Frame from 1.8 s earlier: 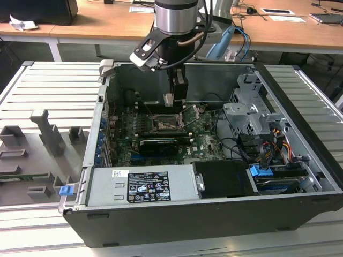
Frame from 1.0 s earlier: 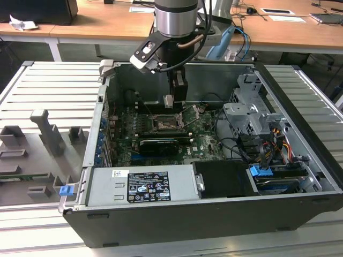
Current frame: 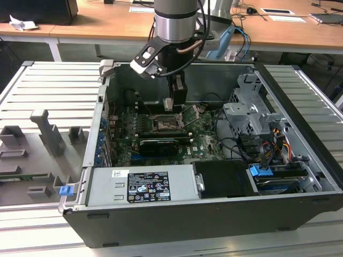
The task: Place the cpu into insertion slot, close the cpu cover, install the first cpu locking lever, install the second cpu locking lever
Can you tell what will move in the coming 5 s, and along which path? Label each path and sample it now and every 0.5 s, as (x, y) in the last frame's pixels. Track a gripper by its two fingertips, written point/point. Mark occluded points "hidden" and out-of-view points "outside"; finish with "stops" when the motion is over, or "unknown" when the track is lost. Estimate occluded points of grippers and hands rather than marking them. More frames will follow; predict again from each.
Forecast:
square silver CPU: (172, 111) (172, 112) (171, 115) (171, 116) (171, 117) (171, 118) (170, 119) (170, 120) stops
gripper: (177, 113)/(174, 101) (177, 114)/(174, 103) (176, 118)/(173, 106) (176, 120)/(173, 108) (176, 121)/(173, 109) (176, 122)/(173, 110) (175, 123)/(173, 112) (175, 125)/(172, 114) (173, 126)/(171, 115) (173, 126)/(170, 115) (170, 128)/(168, 116)

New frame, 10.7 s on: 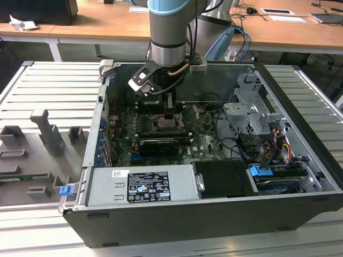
gripper: (169, 121)/(169, 120) (169, 120)/(169, 120) (170, 120)/(170, 120) (171, 118)/(171, 118) (171, 113)/(171, 113) (172, 110)/(172, 110) (175, 110)/(175, 110) (178, 110)/(178, 110) (180, 110)/(180, 110) stops

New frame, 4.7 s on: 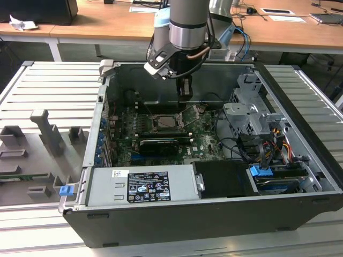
gripper: (182, 110)/(182, 110) (183, 110)/(183, 110) (185, 110)/(185, 110) (186, 110)/(186, 109) (187, 110)/(187, 109) (188, 110)/(188, 109) (189, 110)/(189, 109) (191, 110)/(191, 109) (192, 109)/(192, 109) (194, 109)/(194, 109) (195, 109)/(195, 109)

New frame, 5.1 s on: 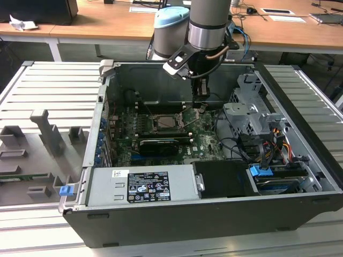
gripper: (196, 109)/(196, 109) (197, 109)/(197, 109) (199, 109)/(199, 109) (201, 109)/(201, 109) (203, 109)/(203, 109) (204, 110)/(204, 110) (204, 111)/(203, 111) (204, 112)/(204, 112) (205, 113)/(205, 113) (203, 115)/(203, 115) (201, 115)/(201, 115)

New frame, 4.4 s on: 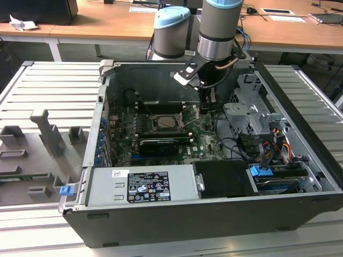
gripper: (204, 115)/(204, 115) (202, 115)/(202, 115) (199, 115)/(199, 115) (198, 115)/(198, 115) (197, 115)/(197, 115) (196, 116)/(196, 115) (195, 116)/(195, 115) (194, 116)/(194, 116) stops

